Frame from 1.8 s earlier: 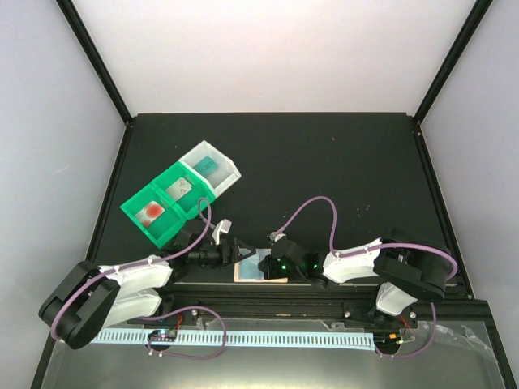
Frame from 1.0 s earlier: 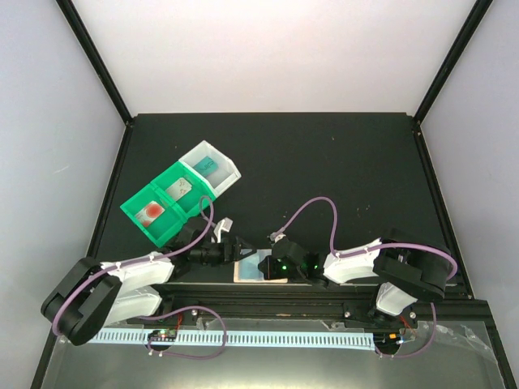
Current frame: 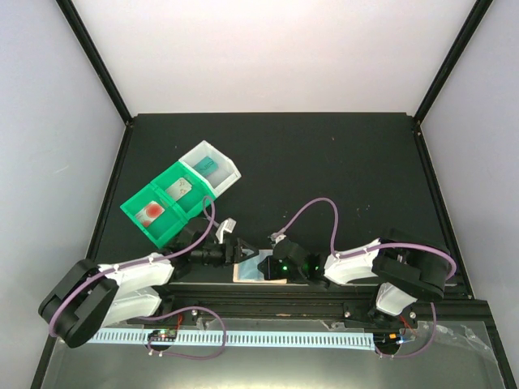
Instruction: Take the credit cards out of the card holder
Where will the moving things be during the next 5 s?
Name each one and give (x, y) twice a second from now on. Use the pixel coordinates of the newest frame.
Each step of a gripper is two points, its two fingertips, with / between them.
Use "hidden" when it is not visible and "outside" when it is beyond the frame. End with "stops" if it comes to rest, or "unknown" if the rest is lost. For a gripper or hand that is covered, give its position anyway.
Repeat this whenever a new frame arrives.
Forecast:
robot's left gripper: (246, 257)/(258, 252) (245, 260)/(252, 258) (244, 262)/(248, 261) (243, 262)/(247, 262) (252, 262)/(253, 262) (271, 256)/(274, 255) (242, 252)/(258, 250) (237, 261)/(255, 259) (243, 261)/(260, 258) (250, 262)/(264, 257) (258, 259)/(270, 255)
robot's right gripper: (259, 267)/(259, 267) (259, 266)/(260, 266) (260, 264)/(265, 263) (278, 258)/(288, 257) (283, 265)/(293, 264) (286, 266)/(296, 265) (286, 266)/(295, 265) (280, 267)/(289, 266) stops

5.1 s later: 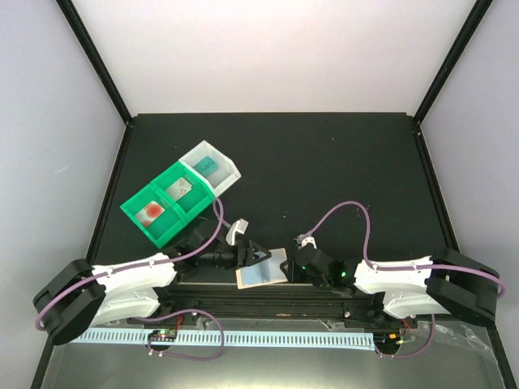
robot's left gripper: (259, 259)/(271, 255) (261, 263)/(273, 258) (263, 262)/(275, 259) (258, 260)/(264, 259) (255, 266)/(262, 264) (257, 269)/(263, 267) (259, 268)/(263, 267) (261, 267)/(262, 267) (260, 267)/(260, 266) stops

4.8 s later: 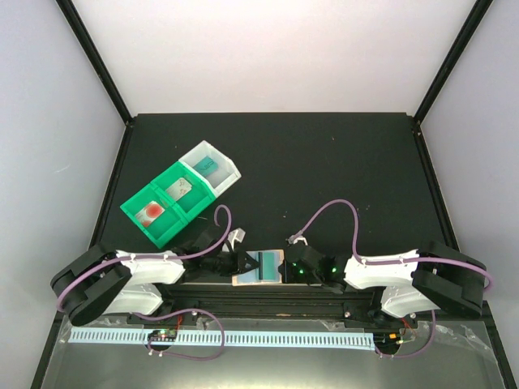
tan card holder with clear sleeves: (259, 267) (259, 267) (257, 266) (256, 265) (267, 262) stops
teal VIP card: (266, 266) (266, 266) (265, 265) (259, 263) (248, 261) (243, 260) (244, 263) (249, 263) (251, 258) (249, 251) (245, 244)
robot's left gripper: (255, 266)/(258, 265) (252, 265)/(258, 263) (259, 264)/(260, 264) (253, 260)/(254, 260) (242, 256)/(242, 256) (237, 258)/(237, 258) (239, 260)/(239, 260) (244, 260)/(245, 260) (246, 255)/(246, 255) (244, 247)/(245, 246) (236, 241)/(236, 241)
robot's right gripper: (279, 269)/(279, 269) (280, 269)/(280, 269) (278, 269)/(278, 269) (276, 267)/(276, 267) (288, 265)/(288, 265) (289, 263)/(291, 262) (285, 263)/(288, 263) (282, 263)/(285, 263) (280, 256)/(285, 255) (267, 254)/(272, 244) (260, 260)/(263, 242)

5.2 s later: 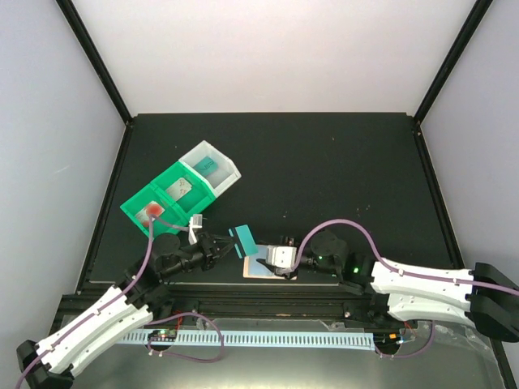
teal VIP card: (243, 241) (246, 243) (250, 244) (254, 241) (261, 231) (262, 229) (256, 231) (254, 229) (240, 211) (221, 189) (207, 172)
robot's left gripper: (235, 240)/(236, 240) (239, 242)/(239, 241) (241, 243)/(241, 242) (239, 240)/(243, 232) (235, 235)/(242, 237) (240, 238)/(242, 240) (243, 238)/(243, 238) (242, 236)/(242, 236) (234, 220)/(234, 220) (214, 195)/(215, 195) (203, 174)/(203, 173)
robot's right gripper: (257, 259)/(259, 241) (254, 256)/(256, 238) (259, 251)/(259, 251) (263, 246)/(263, 246) (270, 236)/(270, 236) (275, 232)/(275, 232) (268, 235)/(268, 235) (269, 241)/(275, 240) (275, 251)/(290, 246) (291, 251)/(310, 245) (298, 248)/(319, 243)

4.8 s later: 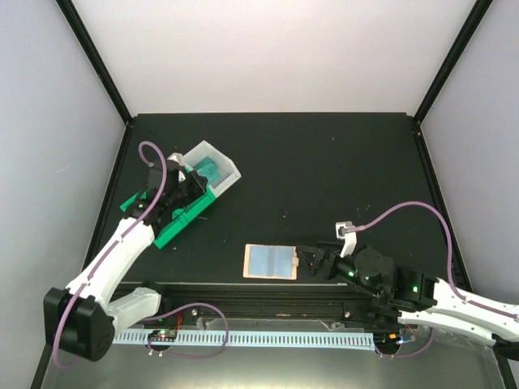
teal VIP card: (208, 174) (206, 169) stops
robot's left gripper: (204, 180)/(205, 180) (204, 173)/(205, 173) (204, 158)/(204, 158) (203, 163)/(203, 162) (202, 161)/(203, 160) (202, 163)/(204, 161) (199, 162)/(205, 157) (192, 150)/(204, 139) (191, 176)/(212, 164) (209, 218)/(225, 220) (217, 222)/(234, 234)
robot's right gripper: (297, 249)/(317, 244) (300, 245)/(320, 241) (297, 244)/(319, 238) (296, 242)/(320, 235) (296, 241)/(320, 233) (301, 238)/(324, 231) (301, 238)/(324, 231) (303, 241)/(326, 235) (305, 240)/(330, 235) (310, 236)/(335, 234) (309, 225)/(337, 225)

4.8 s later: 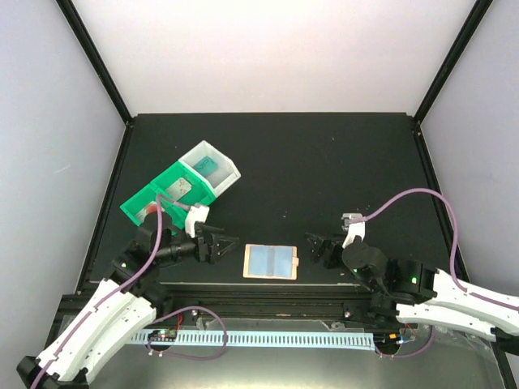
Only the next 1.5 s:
robot's left gripper: (223, 231)/(238, 240) (197, 203)/(219, 219) (196, 207)/(218, 220) (193, 205)/(215, 219)
robot's right gripper: (305, 236)/(333, 235) (315, 213)/(344, 212) (312, 215)/(340, 214) (311, 215)/(339, 215)

